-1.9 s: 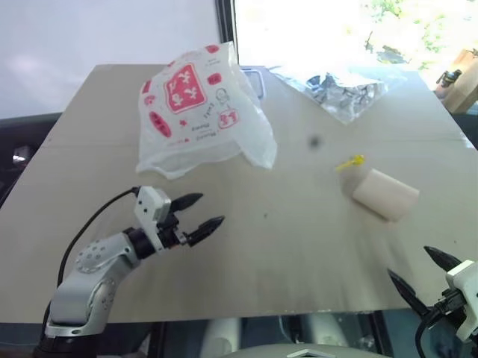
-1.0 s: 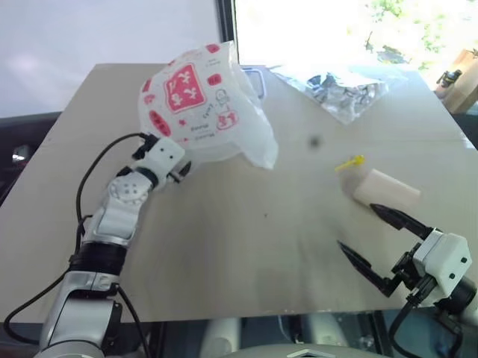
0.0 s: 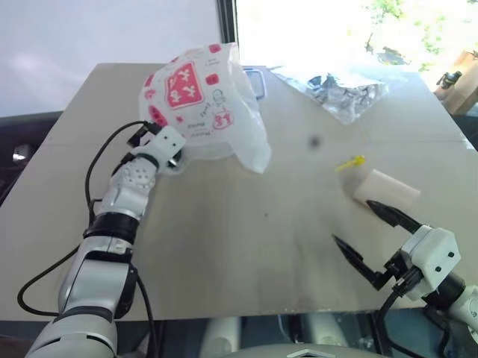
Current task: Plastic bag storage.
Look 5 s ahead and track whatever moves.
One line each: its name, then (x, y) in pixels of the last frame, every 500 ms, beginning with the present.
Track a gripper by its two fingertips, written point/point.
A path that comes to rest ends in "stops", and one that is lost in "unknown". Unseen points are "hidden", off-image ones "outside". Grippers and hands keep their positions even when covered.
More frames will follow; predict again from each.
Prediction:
white plastic bag with red print: (205, 110) (201, 110) (201, 110) (201, 110) (200, 110) (205, 95) (199, 83) (210, 98) (226, 120) (239, 130) (243, 121)
cardboard tube: (385, 195) (385, 195) (385, 195) (385, 195) (385, 195) (385, 195) (388, 201) (387, 197) (385, 190) (371, 176) (283, 145)
left gripper: (172, 145)/(181, 152) (188, 131)/(199, 140) (174, 134)/(189, 146) (159, 137)/(178, 151) (144, 134)/(168, 152) (160, 69)/(164, 78) (138, 11)/(140, 12) (148, 44)/(150, 45) (169, 99)/(169, 102) (198, 126)/(197, 130) (235, 102)/(234, 105)
right gripper: (332, 234)/(366, 201) (331, 231)/(366, 198) (325, 232)/(357, 198) (319, 233)/(349, 198) (314, 234)/(342, 198) (308, 216)/(334, 182) (346, 209)/(377, 179) (364, 204)/(391, 183) (375, 199)/(395, 188) (361, 187)/(378, 182) (285, 164)/(301, 157)

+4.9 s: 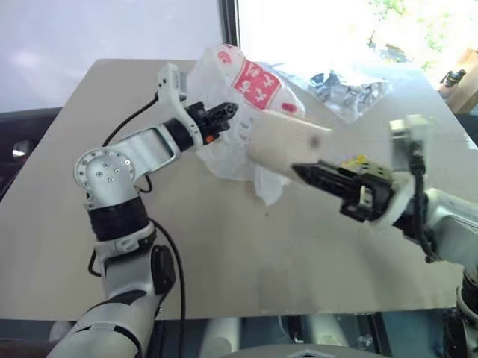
white plastic bag with red print: (243, 123) (243, 112) (256, 118) (270, 131) (271, 129) (272, 127) (265, 127) (258, 130) (259, 129) (262, 129) (271, 132)
cardboard tube: (288, 145) (264, 144) (265, 136) (276, 128) (275, 129) (274, 129) (270, 129) (267, 130) (263, 130) (258, 130) (268, 130)
small yellow plastic pick: (356, 163) (356, 163) hidden hidden hidden (356, 163) (354, 161) (356, 160) (309, 141) (248, 141) (240, 154)
left gripper: (238, 105)/(236, 109) (225, 88)/(224, 92) (238, 98)/(236, 101) (253, 112)/(251, 115) (235, 105)/(233, 109) (217, 98)/(216, 102) (204, 98)/(203, 102) (195, 103)/(194, 107) (209, 99)/(207, 103) (217, 97)/(216, 101) (214, 104)/(212, 107)
right gripper: (291, 166)/(308, 159) (260, 156)/(275, 148) (254, 133)/(267, 131) (276, 110)/(289, 113) (321, 98)/(348, 91) (367, 87)/(406, 69) (373, 123)/(404, 113) (351, 158)/(366, 157) (303, 143)/(312, 139) (234, 139)/(251, 131) (248, 141)/(273, 122)

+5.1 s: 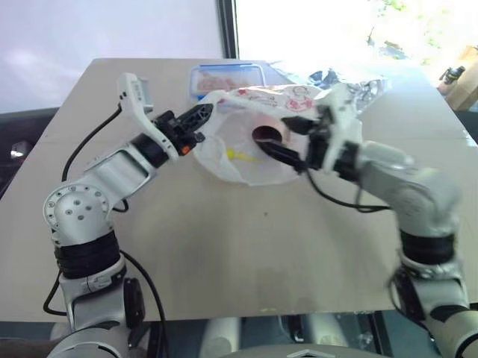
white plastic bag with red print: (273, 133) (268, 133) (264, 132) (262, 132) (265, 132) (265, 131) (263, 131) (263, 130) (265, 130) (264, 127) (260, 93)
left gripper: (213, 105)/(211, 109) (231, 110)/(229, 113) (232, 109)/(231, 113) (228, 108)/(226, 112) (228, 108)/(226, 112) (217, 137)/(219, 143) (204, 173)/(209, 181) (226, 161)/(238, 166) (255, 144)/(261, 148) (240, 115)/(243, 119) (180, 40)/(185, 42)
right gripper: (255, 141)/(282, 119) (336, 158)/(373, 136) (309, 148)/(342, 127) (288, 164)/(317, 132) (302, 150)/(319, 133) (308, 140)/(320, 129) (313, 130)/(320, 124) (319, 127)/(325, 121) (318, 128)/(325, 123) (316, 129)/(323, 124) (338, 56)/(345, 52)

